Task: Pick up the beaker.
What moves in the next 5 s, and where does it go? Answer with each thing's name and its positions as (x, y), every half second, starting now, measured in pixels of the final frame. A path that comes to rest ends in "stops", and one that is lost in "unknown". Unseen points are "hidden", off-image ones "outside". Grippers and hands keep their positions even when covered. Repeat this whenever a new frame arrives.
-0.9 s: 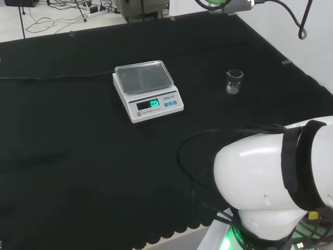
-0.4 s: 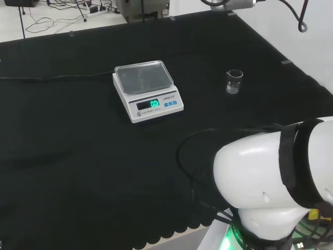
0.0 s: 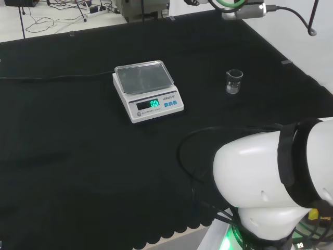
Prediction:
robot's hand: outside (200, 8) (206, 31) (216, 38) (224, 41) (228, 49) (224, 56) (223, 65) (225, 71) (228, 80) (238, 80)

